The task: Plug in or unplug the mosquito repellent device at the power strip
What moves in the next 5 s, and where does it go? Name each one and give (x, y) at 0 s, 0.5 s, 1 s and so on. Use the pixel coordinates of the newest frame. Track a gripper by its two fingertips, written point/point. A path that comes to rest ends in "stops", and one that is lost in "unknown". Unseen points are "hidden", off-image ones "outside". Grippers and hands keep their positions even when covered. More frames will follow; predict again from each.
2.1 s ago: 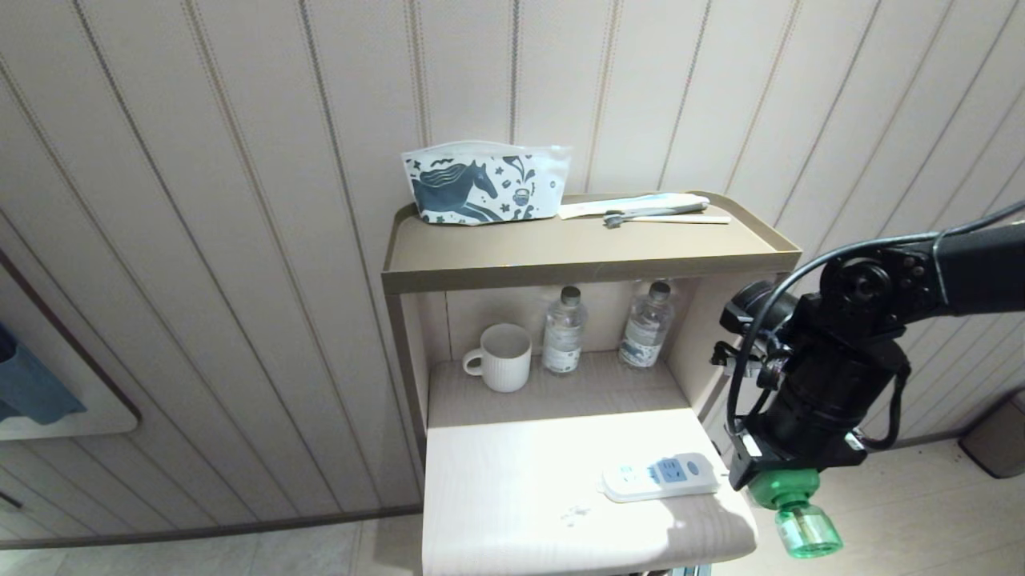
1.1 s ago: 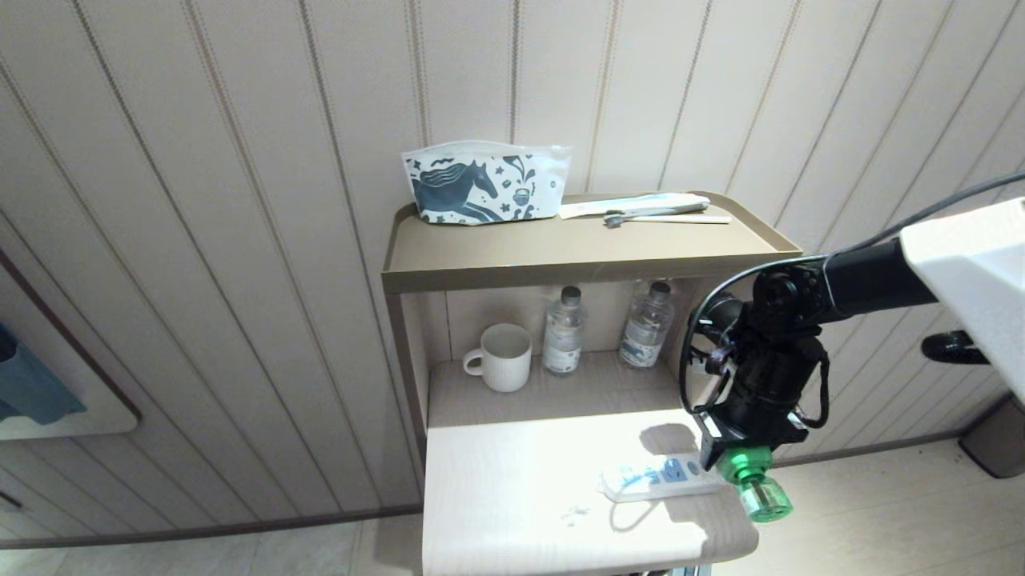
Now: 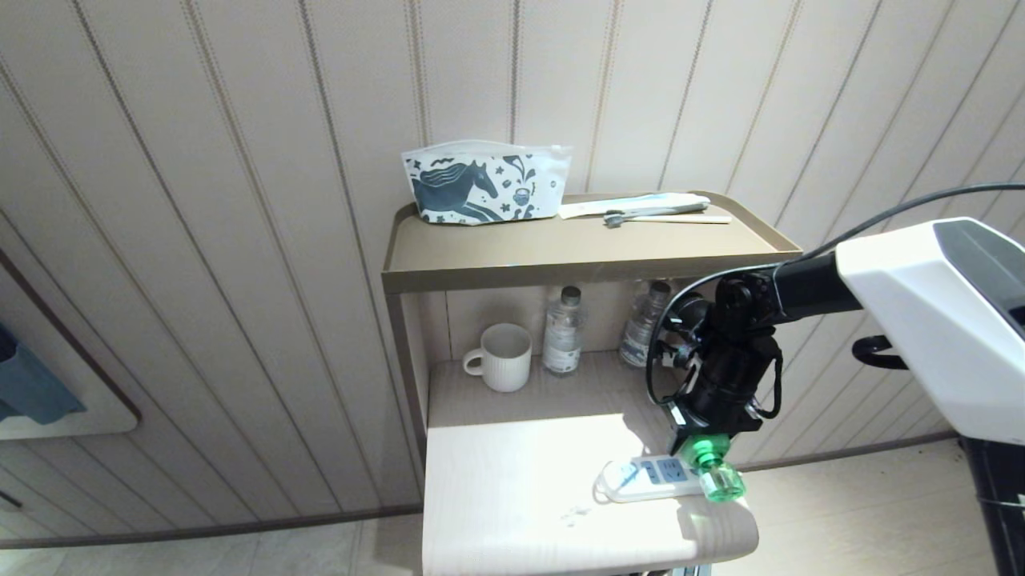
green mosquito repellent device: (711, 464) (706, 464) (699, 463) (694, 461) (689, 461) (687, 461) stops
robot's right gripper: (671, 452)/(707, 448) (669, 454)/(704, 451) (660, 451)/(695, 447) (658, 451)/(692, 447) (654, 450)/(688, 447) (649, 450)/(684, 446) (649, 451)/(684, 447) (650, 454)/(684, 450) (649, 456)/(684, 452) stops

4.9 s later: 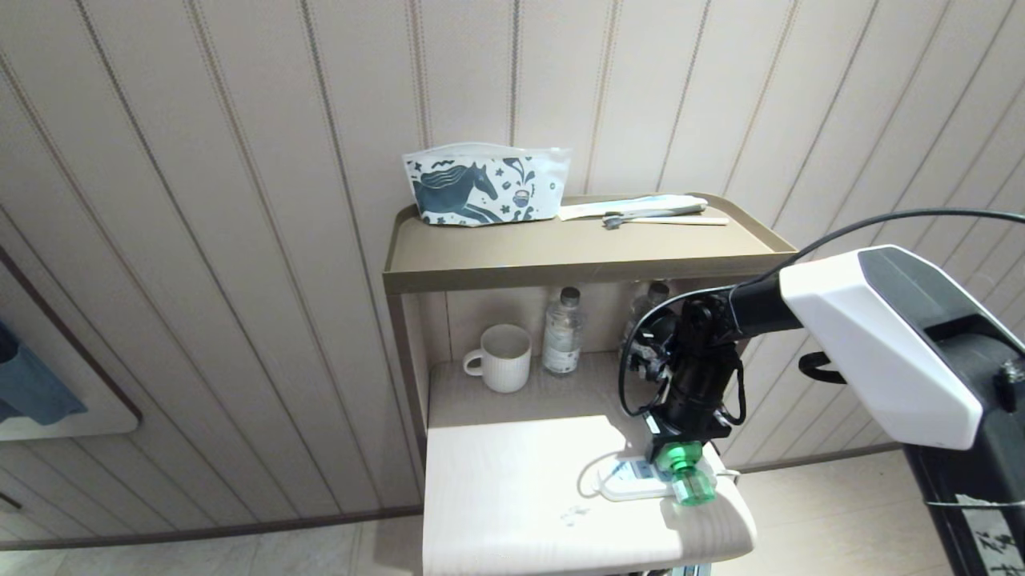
robot's right gripper: (648, 462)/(682, 458) (647, 465)/(680, 461) (647, 469)/(681, 465) (648, 465)/(682, 461) (641, 463)/(689, 458) (636, 455)/(693, 449) (641, 423)/(705, 417) (656, 425)/(726, 417) (651, 452)/(721, 444) (640, 462)/(708, 453) (642, 465)/(713, 454)

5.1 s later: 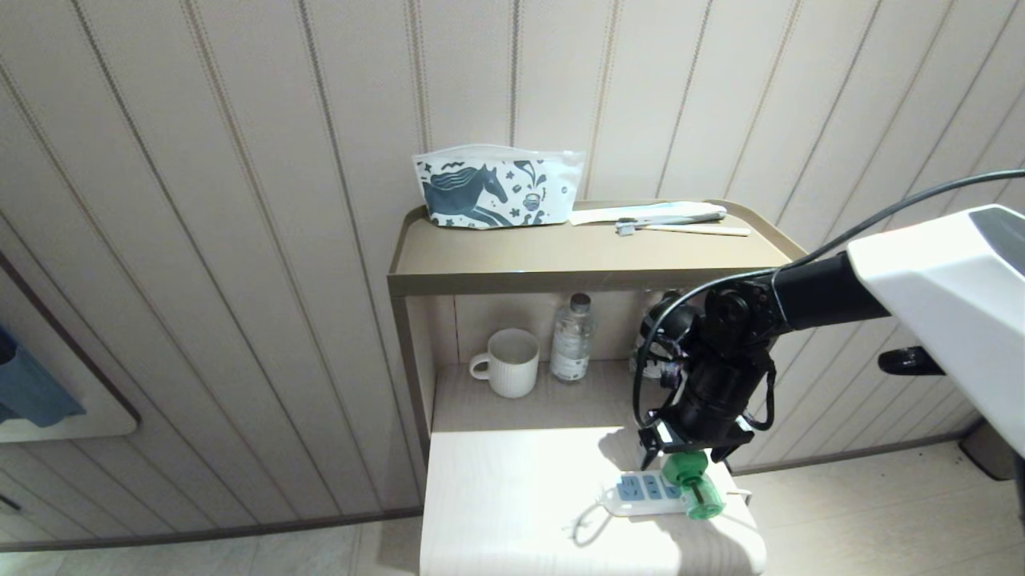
robot's right gripper: (643, 467)/(714, 455) (667, 493)/(744, 480) (724, 503)/(788, 495) (845, 495)/(848, 495) (861, 480)/(865, 480) (908, 475)/(912, 474) outside outside outside outside outside

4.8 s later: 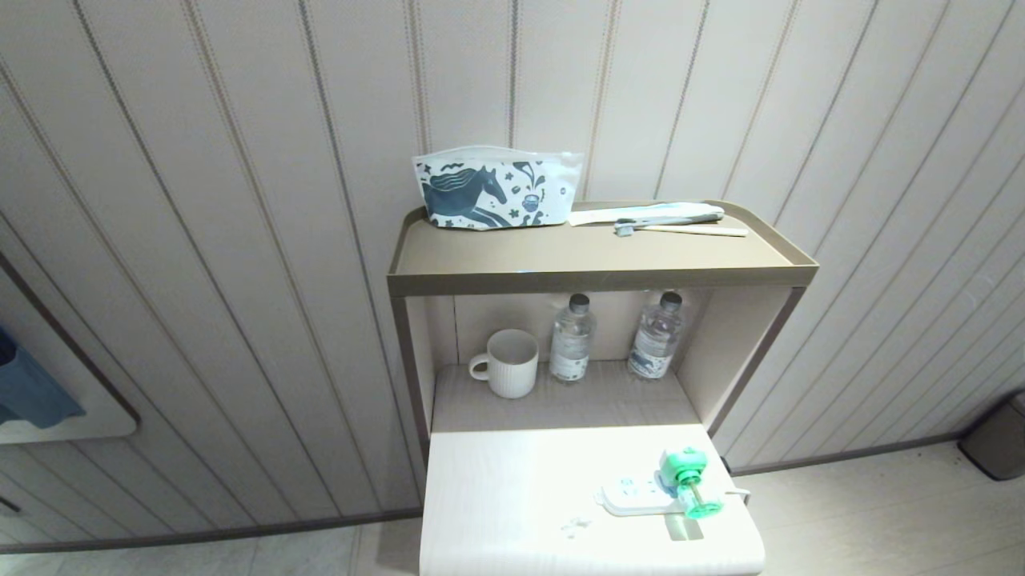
robot's right gripper: outside outside outside outside outside outside (998, 463)/(1001, 462) (904, 534)/(907, 533) (786, 515)/(836, 505) (724, 500)/(793, 485) (713, 496)/(792, 478)

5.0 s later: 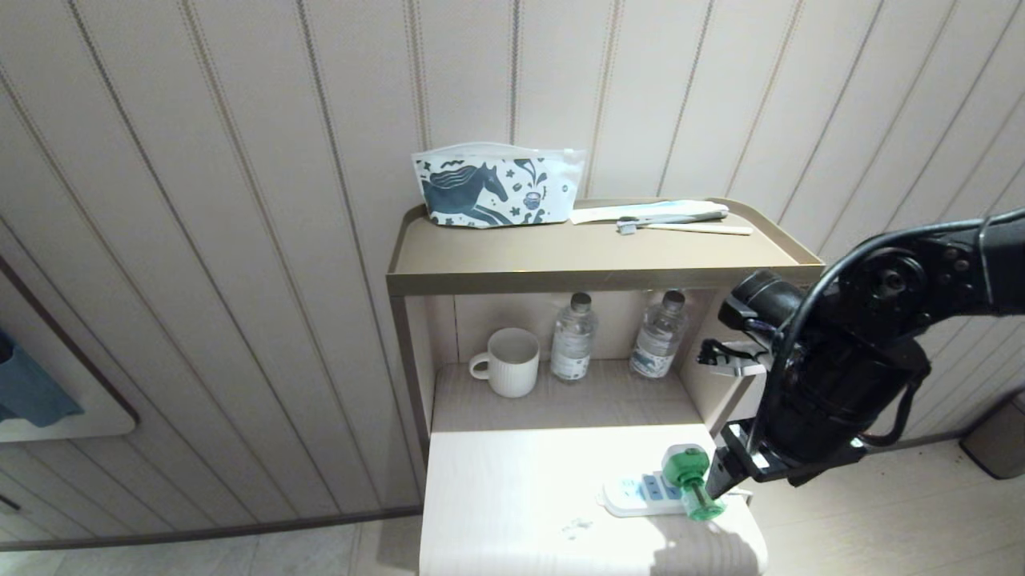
green mosquito repellent device: (690, 482) (690, 482) (693, 483) (694, 484) (694, 485) (694, 486) (675, 484) (655, 482) (636, 480) (618, 485) (602, 490)
white power strip: (663, 493) (663, 493) (663, 493) (663, 493) (663, 493) (663, 493) (643, 492) (622, 491) (601, 490) (585, 498) (572, 506)
robot's right gripper: (713, 496)/(792, 478) (683, 491)/(761, 477) (653, 483)/(726, 472) (650, 488)/(722, 479) (652, 489)/(723, 481) (664, 490)/(704, 485) (663, 490)/(698, 485) (643, 478)/(677, 473) (606, 482)/(638, 473) (583, 494)/(610, 483) (576, 493)/(602, 483)

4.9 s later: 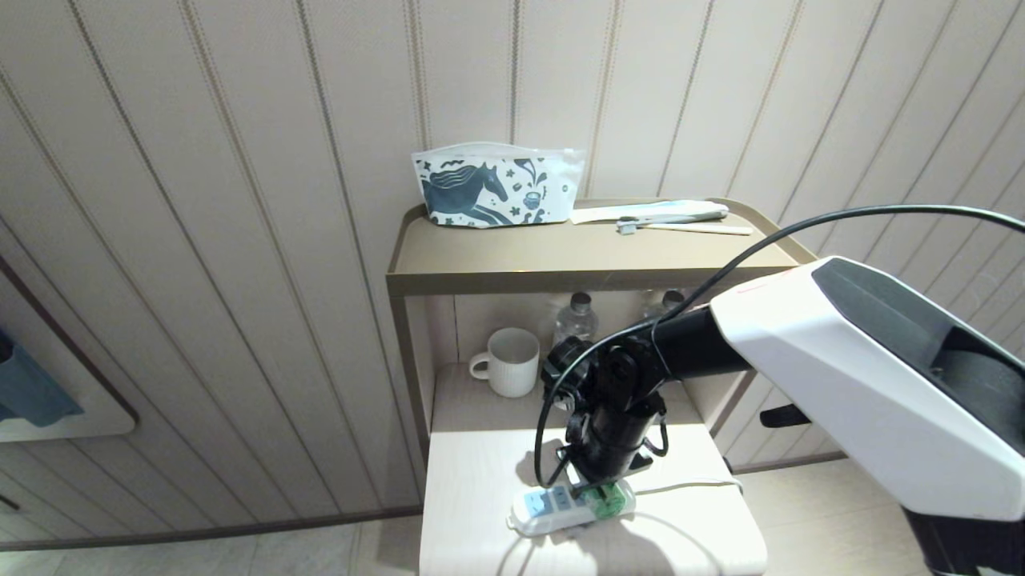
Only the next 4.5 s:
robot's left gripper: outside outside outside outside outside (310, 518)/(312, 519) (450, 507)/(451, 509) (510, 507)/(512, 508) (534, 505)/(535, 506) (535, 510)/(536, 511)

